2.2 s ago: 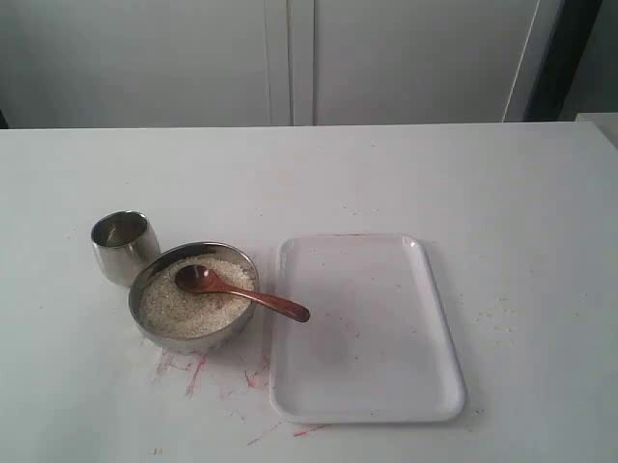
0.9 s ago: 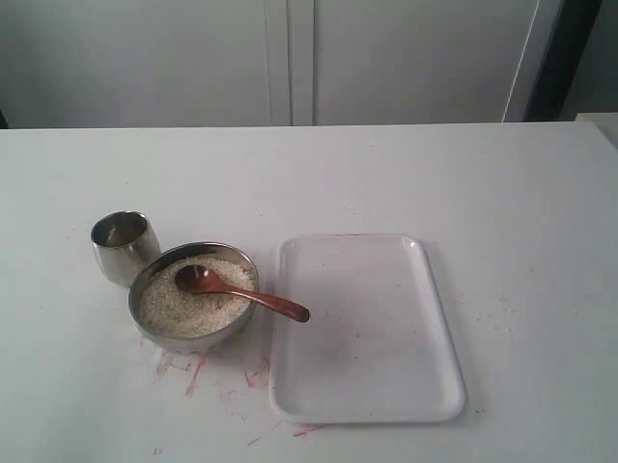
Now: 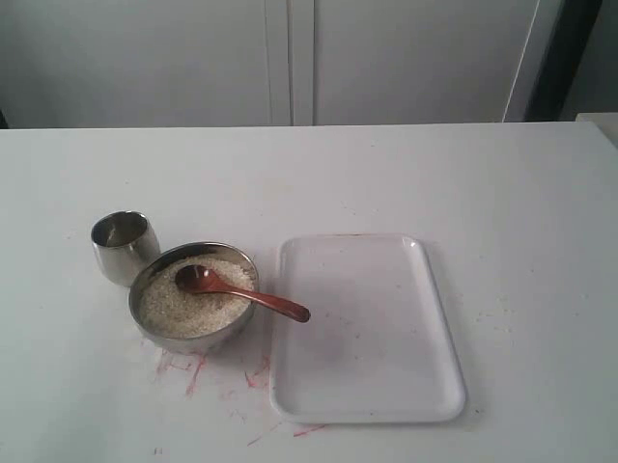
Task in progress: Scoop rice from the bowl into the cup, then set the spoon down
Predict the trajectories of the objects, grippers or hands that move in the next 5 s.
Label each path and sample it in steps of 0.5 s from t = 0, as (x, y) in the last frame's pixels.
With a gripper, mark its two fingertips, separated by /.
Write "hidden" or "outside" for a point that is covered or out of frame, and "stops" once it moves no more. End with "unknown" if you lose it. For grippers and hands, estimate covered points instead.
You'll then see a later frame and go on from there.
robot's right gripper: outside outside (398, 190)/(398, 190) (379, 208)/(379, 208) (299, 241)/(299, 241) (316, 81)/(316, 81) (187, 167)/(187, 167) (197, 187)/(198, 187) (199, 178)/(199, 178) (237, 32)/(237, 32) (316, 64)/(316, 64)

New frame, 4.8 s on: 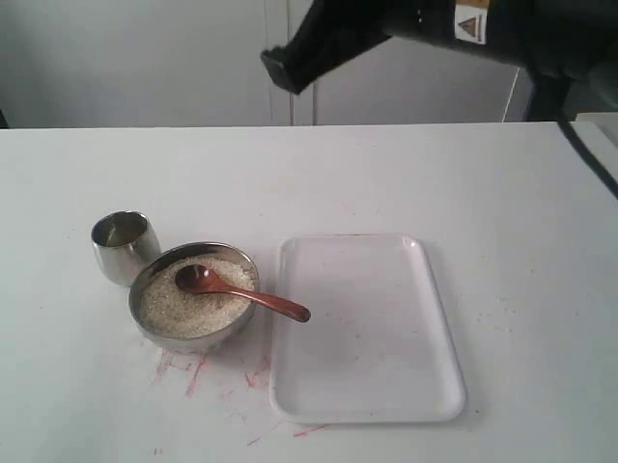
brown wooden spoon: (239, 292) (239, 292) (239, 292) (239, 292) (239, 292) (239, 292) (239, 292) (237, 294) (232, 297) (233, 295) (238, 265)
robot's right gripper: outside (331, 183)/(331, 183) (290, 291)/(290, 291) (263, 303)/(270, 288) (252, 333)/(279, 288) (274, 336)/(300, 293) (276, 339)/(297, 304) (276, 342)/(294, 312) (281, 332)/(289, 319) (283, 331)/(291, 318) (290, 299)/(297, 285)

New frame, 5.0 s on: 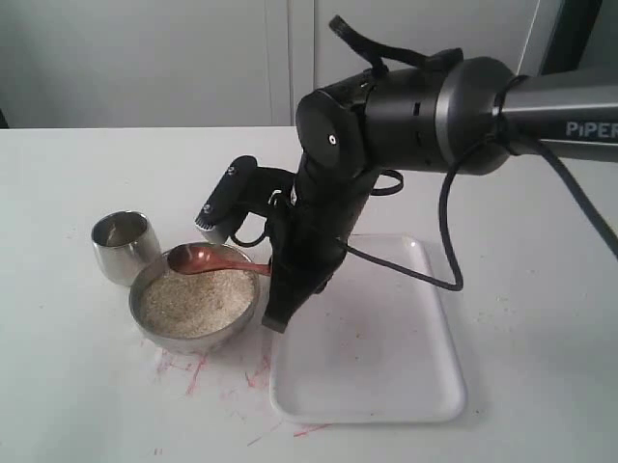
brown wooden spoon: (237, 266) (251, 251) (259, 252) (260, 276) (256, 294) (248, 293) (240, 291) (233, 293) (227, 297) (214, 262) (194, 235)
robot's right gripper: (289, 300)/(295, 286) (297, 278)/(298, 261) (304, 259)/(305, 242) (313, 278)/(313, 261) (300, 312)/(303, 295) (291, 329)/(298, 313) (296, 326)/(304, 311) (281, 339)/(290, 325) (272, 340)/(282, 326) (259, 310)/(270, 297) (235, 274)/(246, 262)

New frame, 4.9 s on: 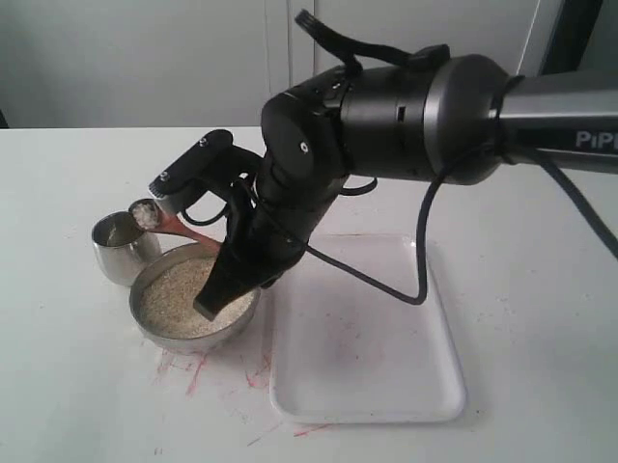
brown wooden spoon: (196, 236) (187, 228) (178, 219) (177, 215) (177, 213) (176, 213) (175, 213) (174, 214) (174, 216) stops
robot's right gripper: (242, 285)/(253, 272) (225, 267)/(236, 255) (219, 259)/(229, 247) (222, 254)/(230, 241) (227, 246)/(235, 233) (222, 237)/(228, 223) (226, 229)/(231, 214) (229, 221)/(231, 206) (227, 219)/(228, 203) (233, 212)/(233, 196) (228, 206)/(227, 190)

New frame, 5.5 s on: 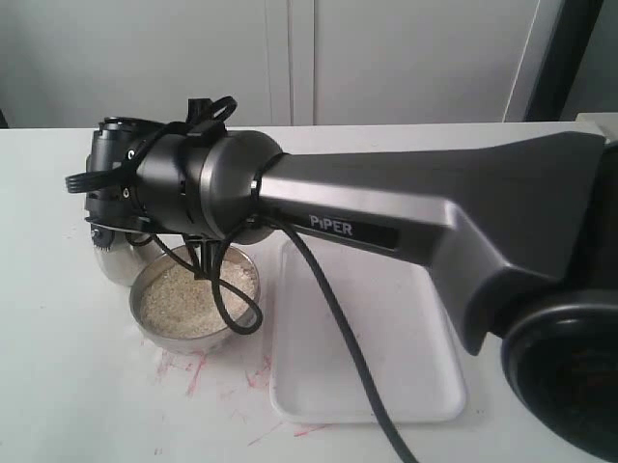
brown wooden spoon: (173, 221) (171, 222) (162, 222) (166, 216) (343, 203) (340, 275) (347, 283) (353, 298) (349, 331) stops
robot's right gripper: (229, 204)/(229, 187) (228, 214)/(231, 198) (204, 256)/(213, 240) (230, 249)/(238, 232) (393, 242)/(404, 227) (388, 323)/(399, 312) (379, 331)/(392, 321) (385, 343)/(398, 333) (377, 348)/(405, 327) (364, 262)/(365, 261) (378, 158)/(379, 158)

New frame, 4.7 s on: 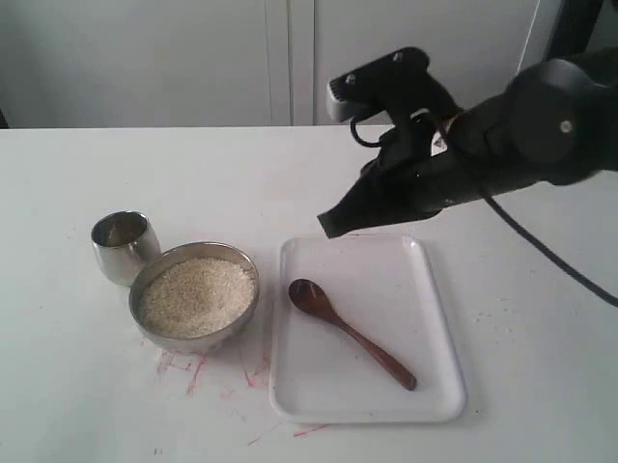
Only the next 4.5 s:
robot's right gripper: (358, 202)/(358, 202) (405, 150)/(405, 150) (470, 169)/(470, 169) (529, 265)/(529, 265) (568, 297)/(568, 297) (576, 337)/(576, 337) (564, 375)/(564, 375) (575, 387)/(575, 387) (613, 387)/(613, 387) outside

